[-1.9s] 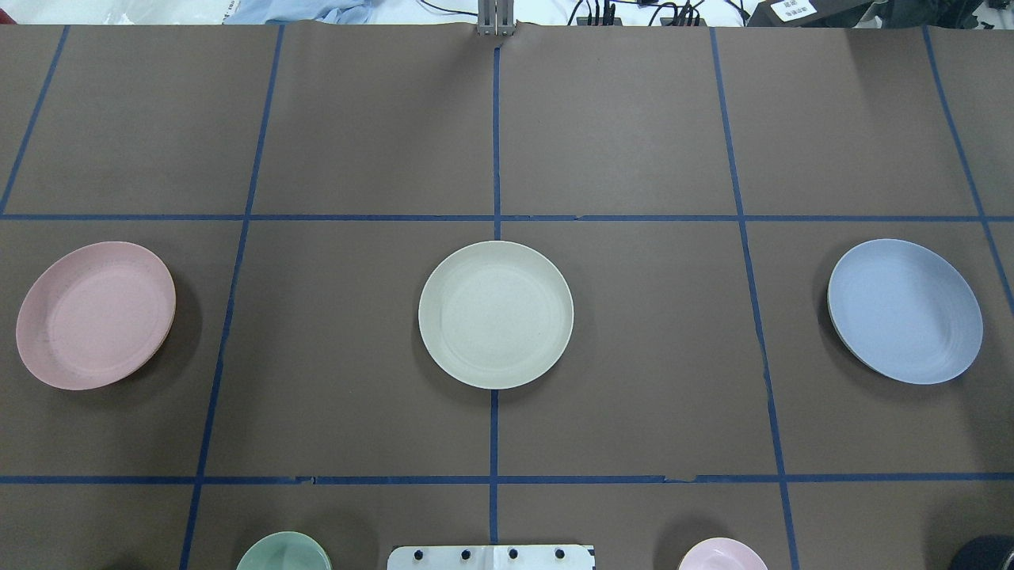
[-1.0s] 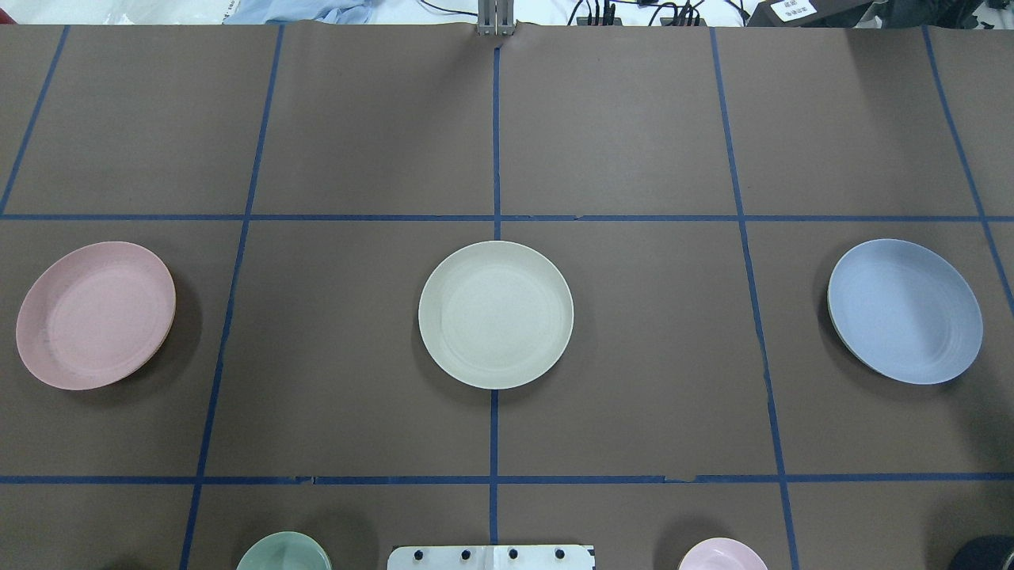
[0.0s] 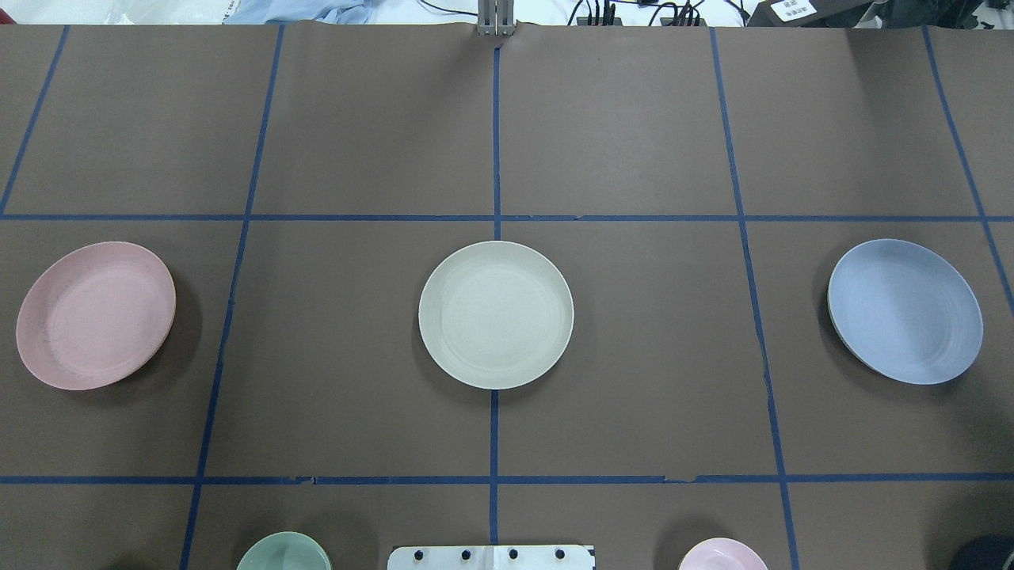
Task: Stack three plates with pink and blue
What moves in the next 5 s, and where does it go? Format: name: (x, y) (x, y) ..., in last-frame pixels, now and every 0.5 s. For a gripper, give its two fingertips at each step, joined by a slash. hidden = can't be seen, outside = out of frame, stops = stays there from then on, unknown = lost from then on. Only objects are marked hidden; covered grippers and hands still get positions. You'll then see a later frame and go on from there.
pink plate: (95, 315) (98, 316) (101, 316) (105, 317) (118, 306) (132, 295) (170, 267) (290, 279) (411, 292) (501, 305) (500, 312)
robot's left gripper: outside outside/(35, 250) (11, 275)/(52, 284) (43, 300)/(65, 307) (52, 306)/(59, 308) (48, 289)/(51, 290) (95, 246)/(98, 246) (297, 244)/(300, 244) (412, 274)/(415, 274) (426, 298)/(429, 298) (425, 301)/(430, 300)

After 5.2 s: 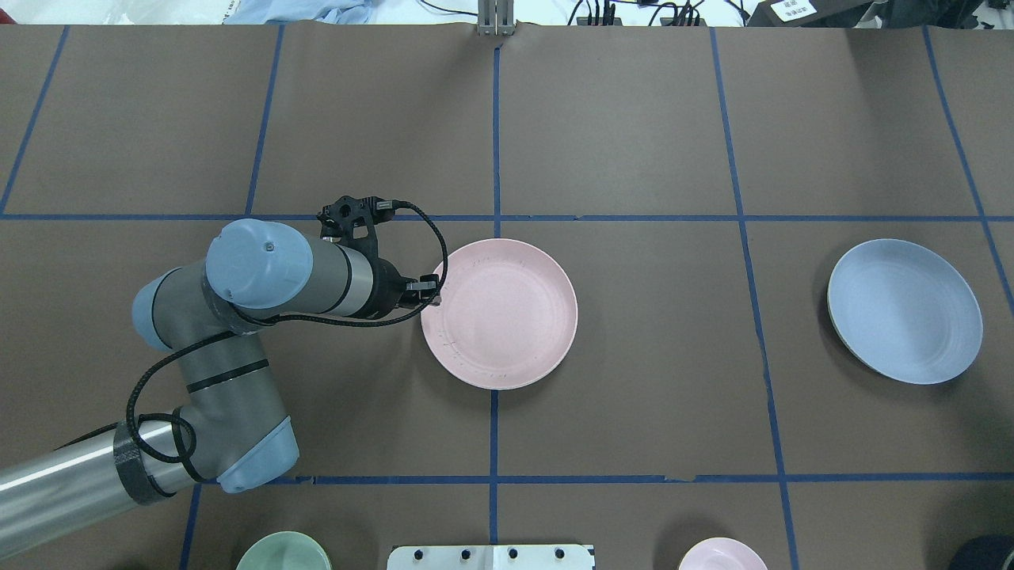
blue plate: (905, 310) (905, 310) (905, 310) (905, 310) (905, 310) (905, 312) (909, 326) (903, 328) (861, 299) (771, 247) (634, 223)
robot's left gripper: (420, 300)/(433, 299) (371, 282)/(425, 279) (246, 234)/(302, 247) (188, 207)/(244, 228) stops
robot's right gripper: outside outside (991, 240)/outside (980, 282)/outside (971, 302)/(999, 298) (963, 313)/(989, 308) (973, 315)/(978, 314) (967, 309)/(970, 309) (942, 286)/(944, 286) (850, 232)/(852, 232) (697, 221)/(699, 222)

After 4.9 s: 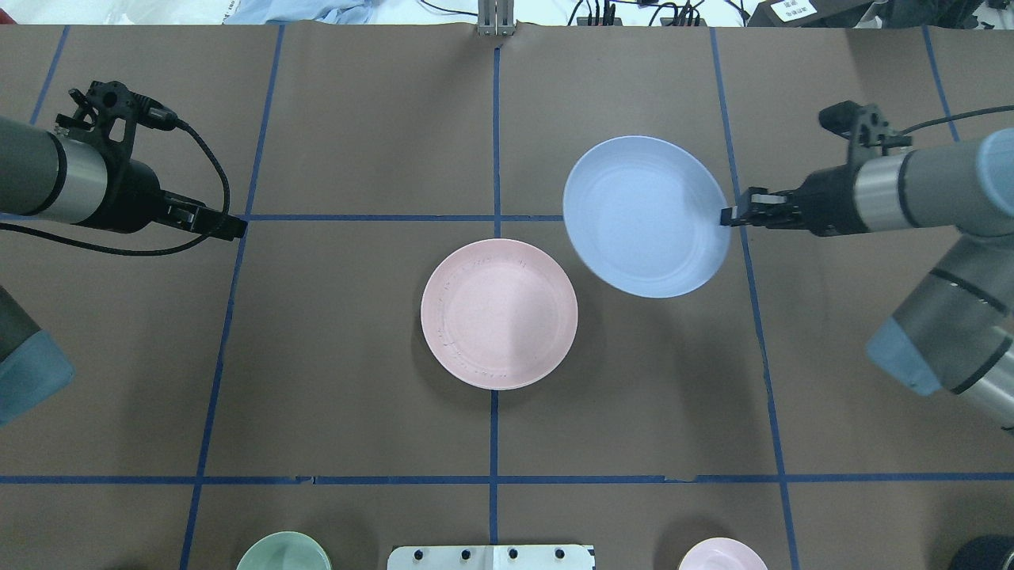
blue plate: (646, 215) (566, 263) (493, 307) (496, 311) stops
robot's left gripper: (187, 209)/(243, 229) (189, 209)/(244, 230) (189, 209)/(245, 230) (190, 210)/(245, 230) (166, 201)/(222, 223) outside/(33, 184) outside outside outside outside outside
robot's right gripper: (722, 217)/(725, 217) (586, 274)/(589, 274) (570, 301)/(574, 302) (561, 291)/(607, 296) (617, 245)/(677, 244) (765, 183)/(827, 164) (970, 186)/outside outside outside outside outside

